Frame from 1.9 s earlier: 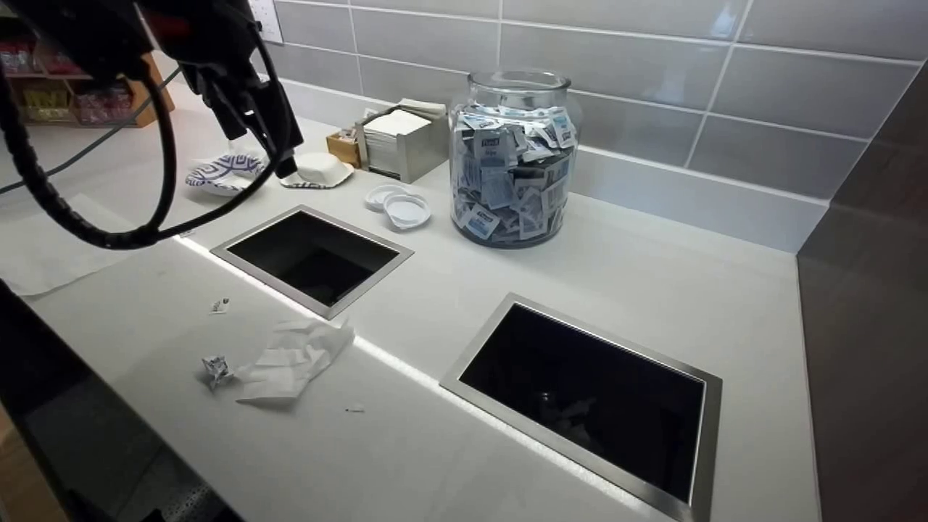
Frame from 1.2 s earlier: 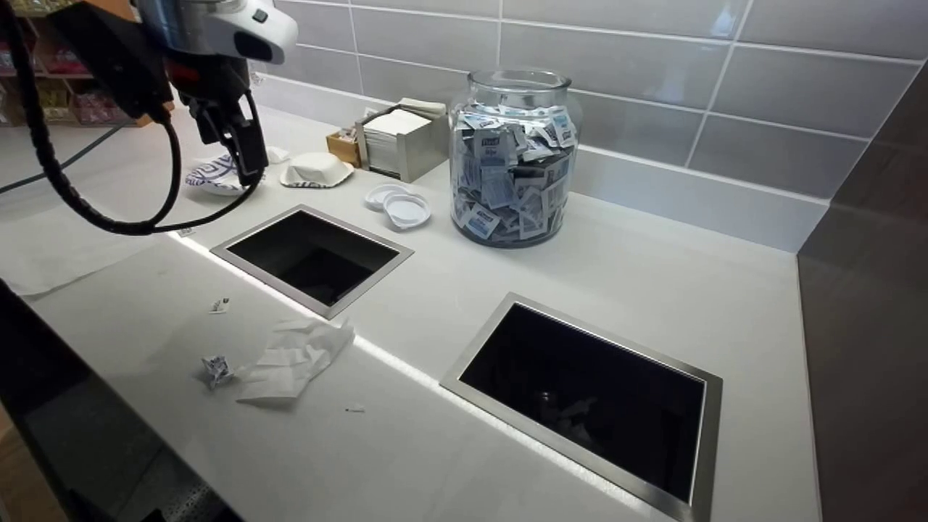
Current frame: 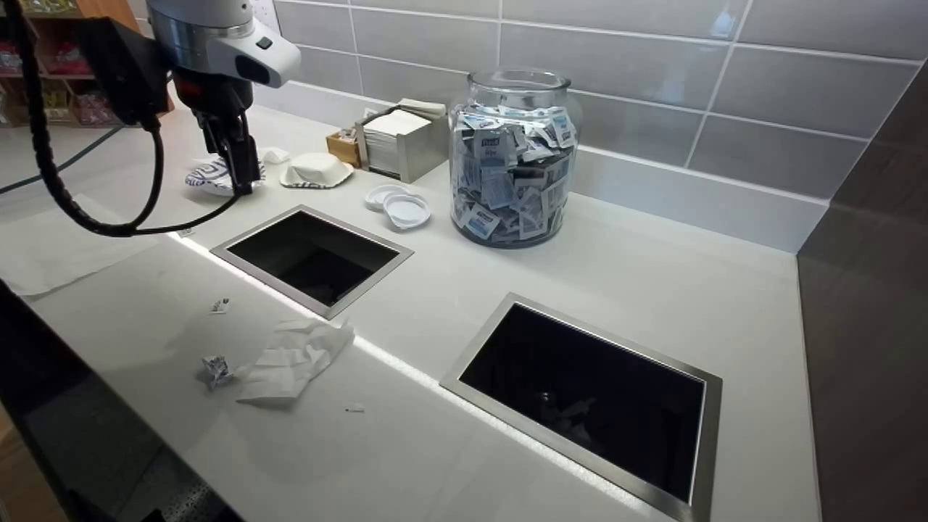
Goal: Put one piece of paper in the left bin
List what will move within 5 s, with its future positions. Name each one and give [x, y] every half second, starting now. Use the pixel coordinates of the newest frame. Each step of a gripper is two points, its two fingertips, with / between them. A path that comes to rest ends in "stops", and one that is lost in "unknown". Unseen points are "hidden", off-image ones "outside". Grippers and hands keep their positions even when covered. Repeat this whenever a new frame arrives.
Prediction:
gripper: [243, 194]/[217, 155] [226, 198]/[226, 163] [193, 237]/[211, 204] [189, 274]/[209, 238] [202, 292]/[221, 254] [188, 313]/[211, 273] [207, 321]/[227, 280] [219, 321]/[234, 287] stops

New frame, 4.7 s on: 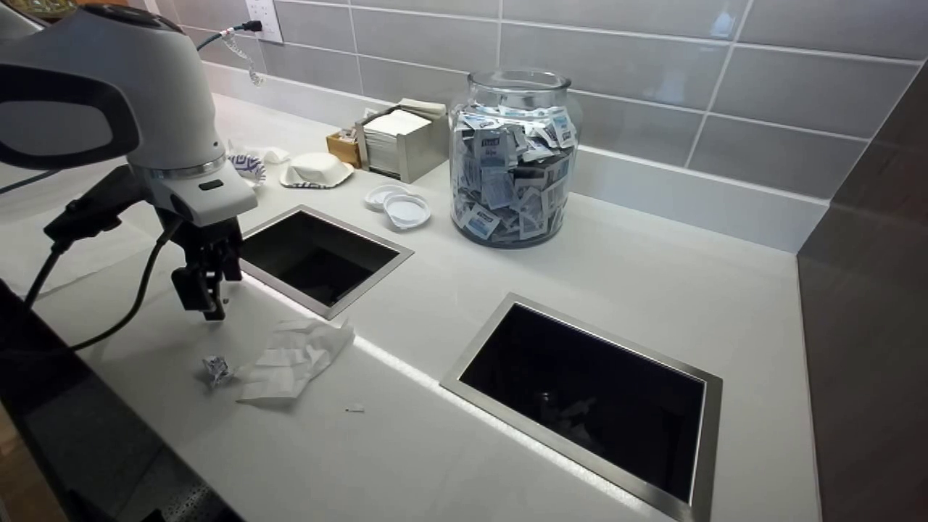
gripper: [217, 318]/[233, 282] [219, 314]/[230, 290] [220, 312]/[225, 301] [217, 315]/[225, 297] [208, 320]/[227, 279] [212, 318]/[225, 277] [219, 314]/[226, 282] [218, 314]/[222, 279] [221, 310]/[222, 290] [222, 306]/[223, 295] [222, 300]/[222, 299]

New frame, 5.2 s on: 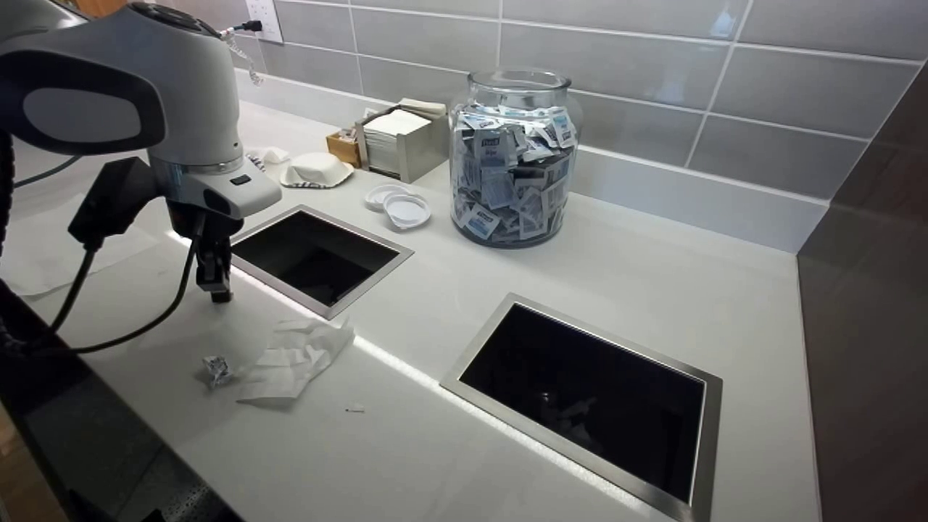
small white paper scrap: [226, 296] [227, 296] [231, 297] [232, 297] [232, 297] [232, 297] [241, 286] [252, 271] [262, 257] [293, 215] [305, 210]
gripper: [222, 300]/[222, 299] [222, 300]/[223, 298] [223, 309]/[223, 285] [222, 306]/[221, 269] [221, 308]/[220, 271] [221, 310]/[221, 284] [222, 302]/[222, 298] [223, 300]/[223, 298] [249, 265]/[249, 263] [284, 215]/[283, 214] [295, 207]/[292, 200]

